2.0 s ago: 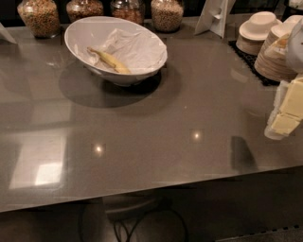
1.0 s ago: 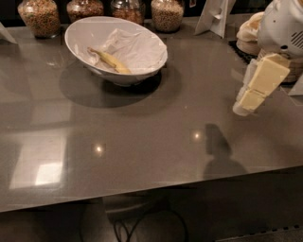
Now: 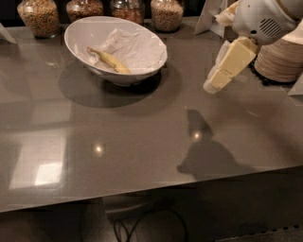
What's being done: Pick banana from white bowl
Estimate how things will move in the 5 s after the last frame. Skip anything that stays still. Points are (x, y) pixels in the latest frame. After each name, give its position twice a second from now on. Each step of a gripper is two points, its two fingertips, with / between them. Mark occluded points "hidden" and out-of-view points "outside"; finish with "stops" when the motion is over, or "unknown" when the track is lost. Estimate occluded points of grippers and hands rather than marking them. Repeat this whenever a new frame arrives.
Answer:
robot gripper: (211, 90)/(206, 86) (182, 72)/(177, 68) (153, 51)/(150, 47) (136, 37)/(133, 34) (135, 31)/(132, 27) (126, 42)/(122, 38) (118, 54)/(115, 50) (114, 58)/(111, 53) (110, 62)/(108, 56) (107, 65)/(107, 58) (107, 66)/(108, 58)

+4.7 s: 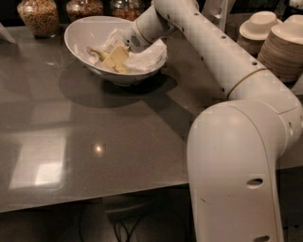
yellow banana: (112, 61) (112, 61) (112, 61) (112, 61) (113, 59) (115, 55) (117, 52) (120, 50) (126, 46) (134, 40) (140, 32)
robot gripper: (107, 66)/(107, 58) (107, 66)/(109, 58) (107, 66)/(110, 59) (108, 65)/(111, 59) (109, 61)/(111, 55) (110, 55)/(111, 50) (111, 49)/(111, 44) (115, 43)/(115, 38) (122, 36)/(122, 32) (131, 28)/(130, 24) (137, 20)/(136, 15)

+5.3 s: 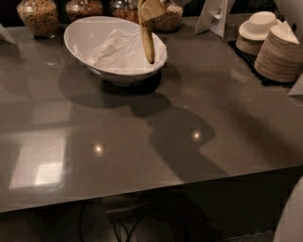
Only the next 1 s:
yellow banana: (146, 28) (153, 33) (154, 46)
robot gripper: (143, 16)/(142, 11) (150, 20)/(149, 15) (152, 34)/(151, 29)

